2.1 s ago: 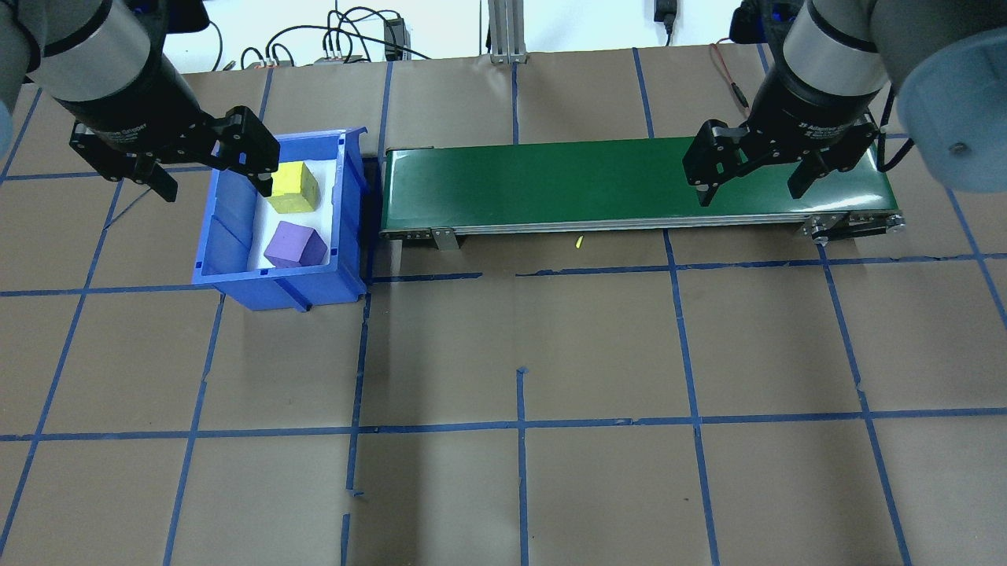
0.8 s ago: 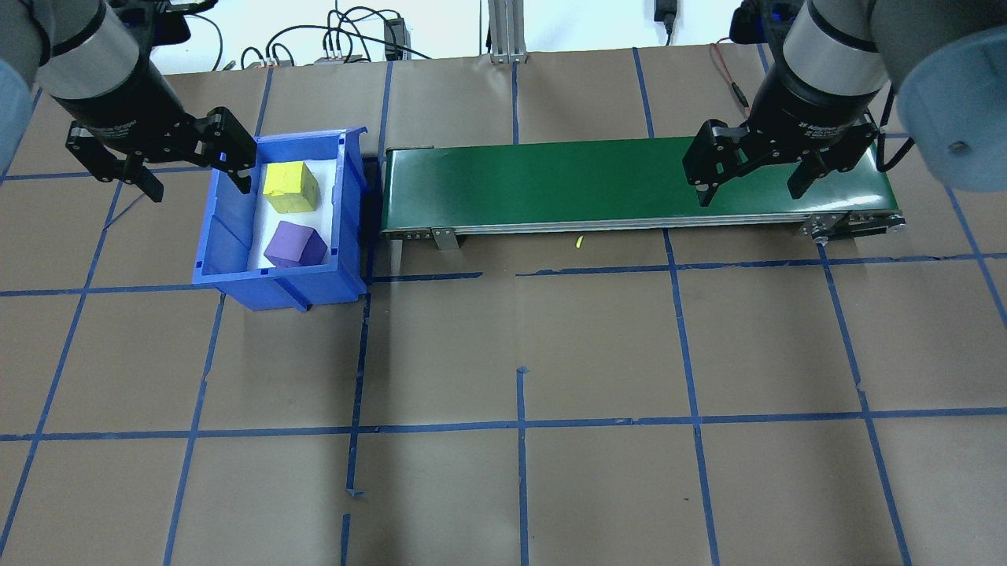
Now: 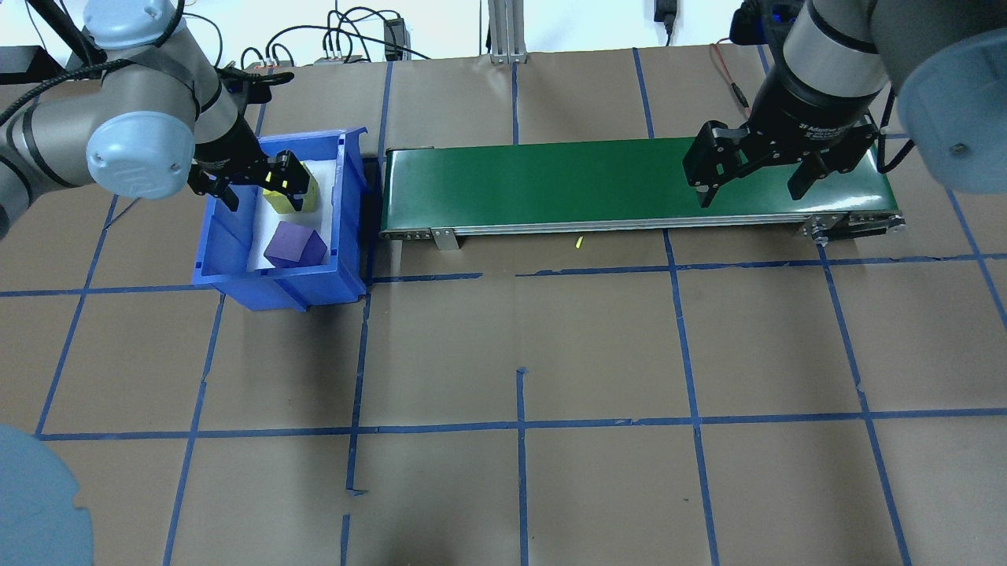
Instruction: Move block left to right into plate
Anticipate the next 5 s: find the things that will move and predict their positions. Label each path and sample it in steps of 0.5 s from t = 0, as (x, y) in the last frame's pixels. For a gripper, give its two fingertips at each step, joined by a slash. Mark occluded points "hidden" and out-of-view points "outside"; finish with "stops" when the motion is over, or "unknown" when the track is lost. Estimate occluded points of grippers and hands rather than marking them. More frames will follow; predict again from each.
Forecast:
purple block: (294, 245) (294, 245) (294, 245) (285, 227) (271, 190) (281, 148) (378, 148) (422, 166) (442, 171) (464, 170) (485, 170)
left gripper: (234, 208)/(299, 208) (250, 233)/(309, 235) (258, 254)/(313, 255) (255, 238)/(302, 238) (247, 200)/(287, 199) (262, 159)/(303, 154) (361, 158)/(400, 153) (401, 176)/(443, 170) (389, 164)/(448, 156) (298, 153)/(363, 144) (241, 156)/(304, 148)

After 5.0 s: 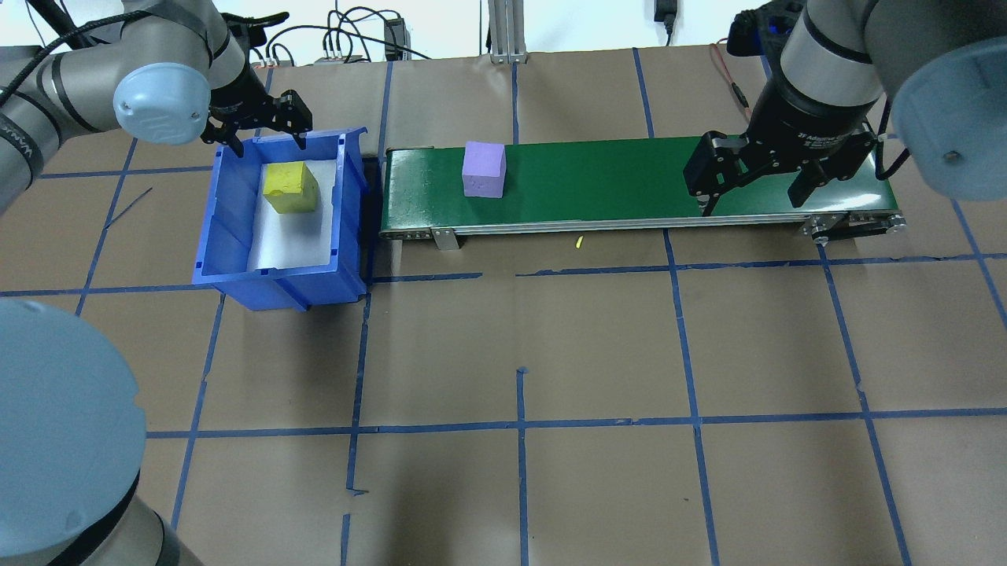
purple block: (483, 170) (505, 169) (526, 168) (547, 167) (569, 166) (591, 165) (612, 165) (633, 164) (653, 163) (673, 161) (718, 155)
yellow block: (291, 187) (291, 187) (286, 181) (277, 170) (296, 155) (362, 147) (407, 166) (414, 178) (422, 186) (437, 186) (458, 185)
left gripper: (241, 154)/(304, 146) (250, 175)/(308, 167) (252, 176)/(304, 170) (251, 165)/(295, 164) (271, 146)/(316, 149) (337, 134)/(383, 141) (384, 156)/(426, 161) (393, 168)/(433, 173) (388, 170)/(437, 175) (365, 160)/(429, 160) (297, 170)/(372, 165)
right gripper: (705, 214)/(795, 206) (706, 214)/(796, 205) (707, 213)/(796, 204) (707, 213)/(796, 203) (704, 212)/(794, 204) (689, 186)/(774, 180) (655, 145)/(723, 149) (659, 128)/(714, 141) (658, 133)/(712, 148) (658, 134)/(711, 149) (695, 138)/(749, 143)

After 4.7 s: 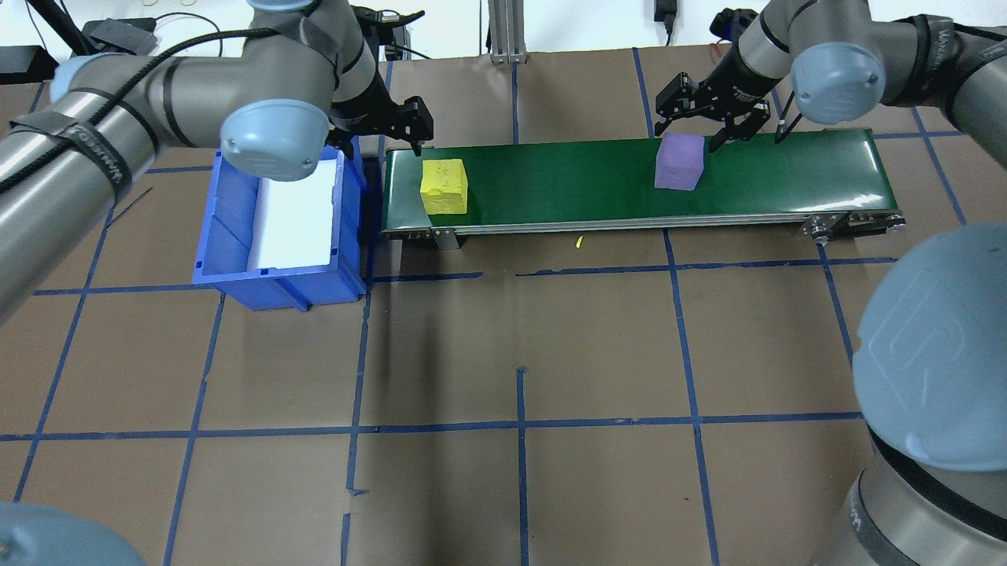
purple block: (680, 160) (742, 151) (799, 143) hidden hidden hidden hidden hidden hidden hidden hidden
yellow block: (444, 186) (467, 185) (489, 184) (509, 182) (530, 182) (547, 181) (564, 181) (590, 180) (611, 178) (632, 178) (657, 177)
left gripper: (351, 157)/(419, 154) (265, 178)/(344, 172) (183, 195)/(273, 187) (167, 168)/(257, 161) (157, 158)/(251, 153) (155, 176)/(249, 169) (153, 188)/(249, 179) (156, 191)/(250, 181) stops
right gripper: (658, 134)/(711, 149) (718, 141)/(771, 139) (774, 148)/(828, 129) outside outside outside outside (821, 164)/(884, 168) (773, 150)/(833, 164) (707, 137)/(761, 165) (685, 138)/(736, 171)

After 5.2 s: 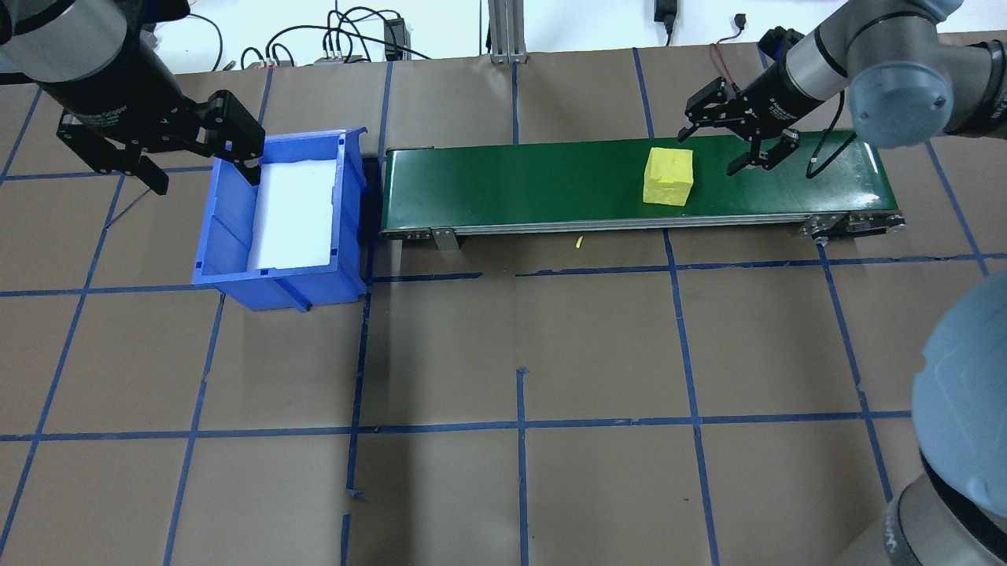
yellow block: (667, 176) (682, 176) (700, 174) (735, 173) (834, 182) hidden hidden hidden hidden hidden hidden
right gripper: (680, 138)/(730, 173) (678, 142)/(728, 174) (674, 160)/(730, 180) (711, 171)/(768, 176) (808, 188)/(874, 176) outside outside outside outside outside outside

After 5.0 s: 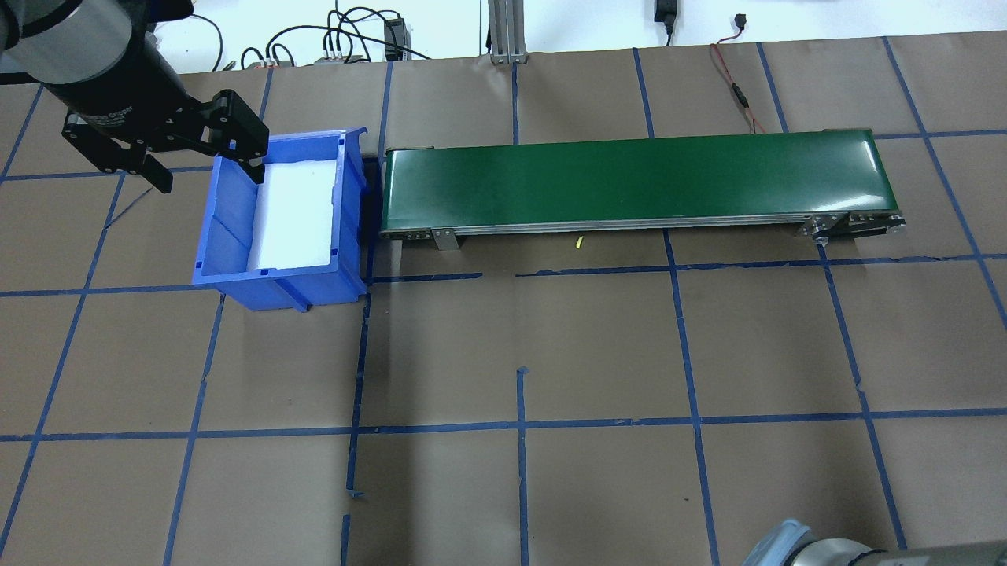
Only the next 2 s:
right gripper: outside (893, 228)/(979, 223) (766, 176)/(865, 182) (695, 194)/(790, 202) (689, 198)/(784, 206)

